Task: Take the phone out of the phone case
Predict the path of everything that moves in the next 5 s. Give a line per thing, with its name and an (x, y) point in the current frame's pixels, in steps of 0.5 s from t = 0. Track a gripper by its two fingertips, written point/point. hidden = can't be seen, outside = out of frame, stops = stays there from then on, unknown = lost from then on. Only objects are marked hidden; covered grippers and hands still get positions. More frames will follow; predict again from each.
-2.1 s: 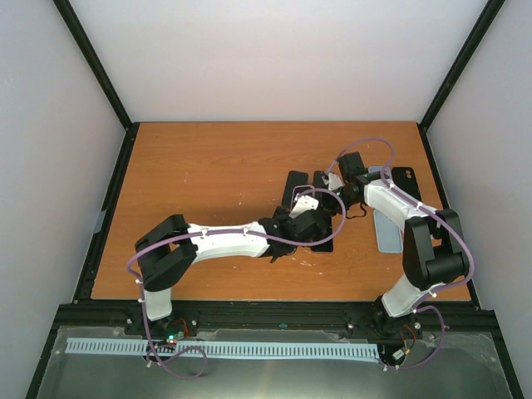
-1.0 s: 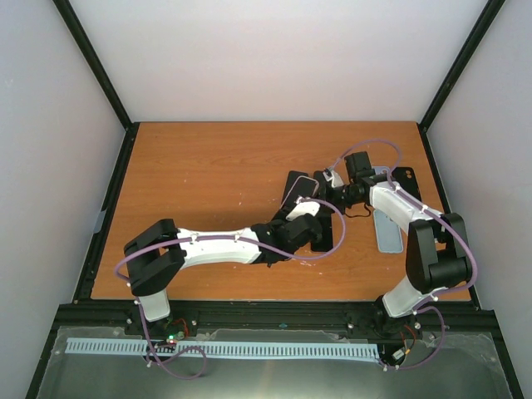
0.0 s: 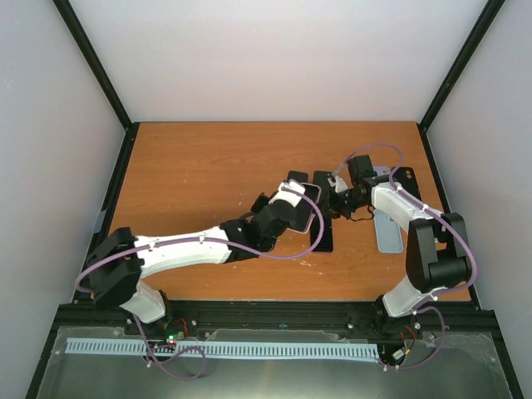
robot's left gripper: (281, 189)/(281, 189) (267, 194)/(295, 209) (289, 208)/(312, 223) (291, 212)/(311, 226) (287, 207)/(306, 222) (292, 210)/(299, 216) (283, 193)/(283, 193) (266, 196)/(293, 211) (289, 221)/(307, 242) (288, 219)/(305, 238) (286, 216)/(300, 233)

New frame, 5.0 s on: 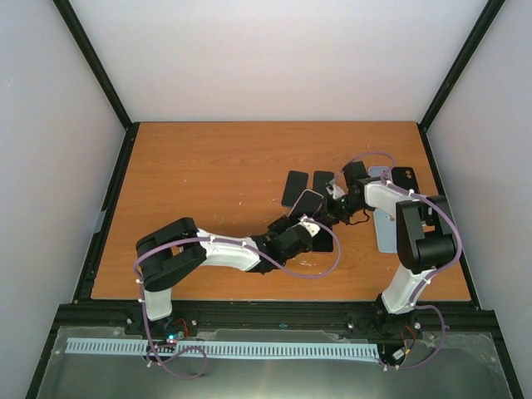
purple phone with black screen: (303, 211) (303, 211) (305, 220) (304, 215) (301, 215) (305, 211) (305, 209) (303, 210) (307, 216) (310, 214) (334, 203)
cream phone case: (303, 211) (303, 211) (305, 220) (304, 215) (301, 215) (305, 211) (305, 209) (303, 210) (307, 216) (310, 214) (334, 203)
robot's left gripper: (286, 216)/(300, 233) (293, 221)/(297, 226) (290, 188)/(290, 188) (256, 189)/(278, 196) (273, 215)/(296, 221) (294, 212)/(320, 219) (295, 216)/(316, 222) (291, 215)/(307, 219) (291, 212)/(307, 215) (285, 214)/(310, 221) (268, 206)/(295, 213)
robot's right gripper: (314, 220)/(314, 221) (313, 216)/(314, 216) (316, 225)/(317, 225) (317, 216)/(317, 216) (313, 217)/(314, 217) (318, 214)/(319, 215) (317, 214)/(318, 214) (313, 213)/(314, 214) (320, 217)/(320, 217) (320, 216)/(320, 216) (339, 196)/(340, 196)

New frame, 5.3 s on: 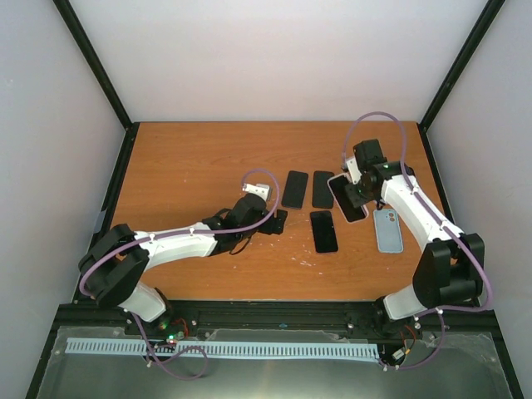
purple phone with black screen: (347, 198) (351, 217) (344, 219) (336, 222) (336, 208) (335, 196) (330, 186) (325, 180) (323, 175) (320, 171) (316, 173)
cream phone case: (347, 198) (352, 216) (345, 219) (338, 221) (337, 208) (336, 196) (332, 186) (327, 180) (324, 175) (321, 171) (317, 173)
robot's left gripper: (259, 208)/(287, 213) (259, 211)/(285, 217) (260, 212)/(286, 218) (264, 211)/(290, 218) (272, 210)/(298, 217) (303, 188)/(325, 195) (316, 187)/(338, 194) (305, 190)/(328, 195) (299, 182)/(320, 189) (299, 177)/(313, 187) (306, 182)/(308, 184)
robot's right gripper: (359, 195)/(360, 195) (360, 209)/(361, 209) (345, 216)/(351, 214) (334, 223)/(338, 221) (344, 219)/(346, 218) (340, 190)/(342, 190) (334, 180)/(336, 180) (330, 181)/(332, 181) (328, 180)/(330, 180) (323, 181)/(324, 182) (320, 181)/(322, 181)

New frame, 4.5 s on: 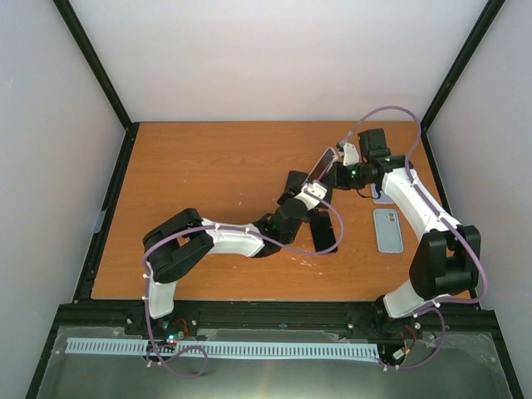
purple phone with black screen: (320, 170) (316, 173) (282, 191) (262, 201) (260, 202) (259, 202) (263, 206) (270, 212) (269, 213) (267, 217) (267, 219)
cream phone case: (321, 170) (317, 173) (282, 191) (262, 201) (260, 202) (259, 202) (263, 206) (270, 212) (269, 213) (267, 217) (267, 219)
robot's left gripper: (300, 177)/(313, 186) (306, 183)/(307, 184) (283, 172)/(284, 172) (260, 178)/(278, 182) (236, 184)/(263, 182) (247, 174)/(272, 174) (254, 195)/(273, 196) (210, 191)/(237, 186) (193, 191)/(219, 181) (195, 188)/(221, 178) (197, 186)/(223, 177)
robot's right gripper: (323, 181)/(324, 181) (320, 181)/(322, 181) (329, 196)/(329, 196) (330, 199)/(332, 199) (323, 184)/(349, 173) (319, 194)/(341, 185) (317, 195)/(336, 189) (278, 217)/(293, 197) (265, 218)/(279, 198) (263, 224)/(278, 206) (263, 232)/(279, 215)

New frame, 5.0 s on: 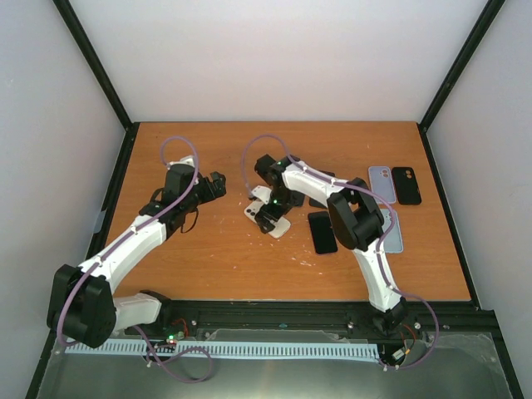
robot's left gripper: (197, 186)/(223, 177) (200, 188)/(226, 180) (232, 198)/(250, 193) (260, 216)/(272, 213) (261, 218)/(270, 216) (262, 217)/(269, 216) (252, 224)/(259, 222) (250, 218)/(264, 215) (261, 216)/(272, 213) (263, 218)/(272, 216) (263, 219)/(270, 217)
robot's right gripper: (264, 234)/(280, 216) (269, 234)/(283, 222) (274, 225)/(285, 227) (271, 226)/(279, 231) (271, 226)/(278, 232) stops

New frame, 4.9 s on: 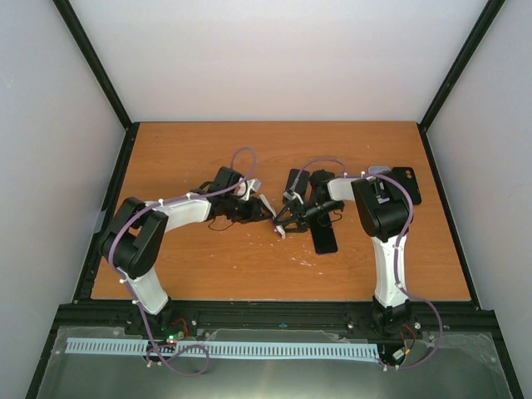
robot's left gripper: (263, 219)/(271, 218) (263, 219)/(267, 218) (266, 219)/(269, 218) (265, 226)/(268, 225) (256, 240)/(258, 240) (257, 237)/(259, 236) (235, 232)/(246, 227) (231, 232)/(242, 226) (239, 232)/(248, 227) (255, 233)/(261, 229) (276, 228)/(282, 225)
robot's right gripper: (274, 223)/(280, 231) (274, 223)/(280, 231) (272, 225)/(280, 231) (274, 226)/(284, 231) (277, 223)/(286, 228) (280, 219)/(287, 219) (267, 248)/(280, 227) (263, 246)/(277, 224) (274, 236)/(280, 229) (273, 242)/(290, 222) (282, 249)/(299, 228)

